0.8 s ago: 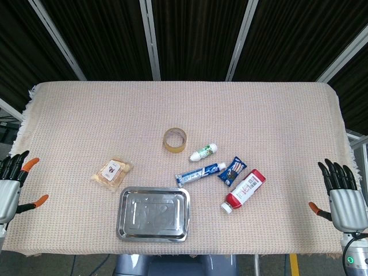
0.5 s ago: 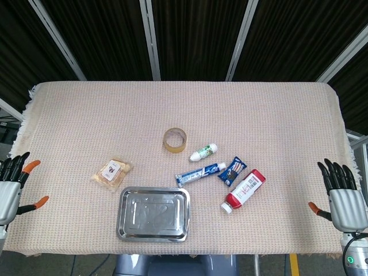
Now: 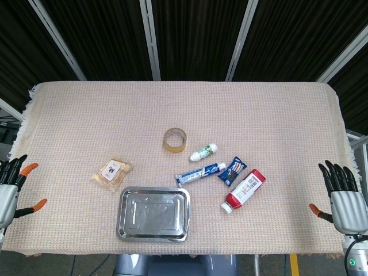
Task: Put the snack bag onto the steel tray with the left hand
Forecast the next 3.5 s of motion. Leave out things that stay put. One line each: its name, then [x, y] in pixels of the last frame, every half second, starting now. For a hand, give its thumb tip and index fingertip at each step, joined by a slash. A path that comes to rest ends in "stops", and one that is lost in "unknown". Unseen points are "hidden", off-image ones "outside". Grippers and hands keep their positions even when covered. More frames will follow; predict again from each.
clear snack bag with white label: [112, 173] [112, 173] [112, 173] [112, 173] [112, 173] [114, 173] [116, 169] [135, 201]
left robot hand: [47, 200]/[37, 164] [48, 201]/[39, 166] [61, 196]/[57, 159] [84, 191]/[88, 154] [103, 191]/[112, 156] [112, 188]/[120, 160] [113, 182]/[121, 158] [125, 213]/[140, 190]
right robot hand: [310, 204]/[319, 164] [310, 204]/[318, 164] [310, 204]/[319, 164] [314, 205]/[325, 165] [319, 206]/[331, 166] [320, 206]/[333, 166] [319, 205]/[332, 166] [317, 206]/[329, 166]

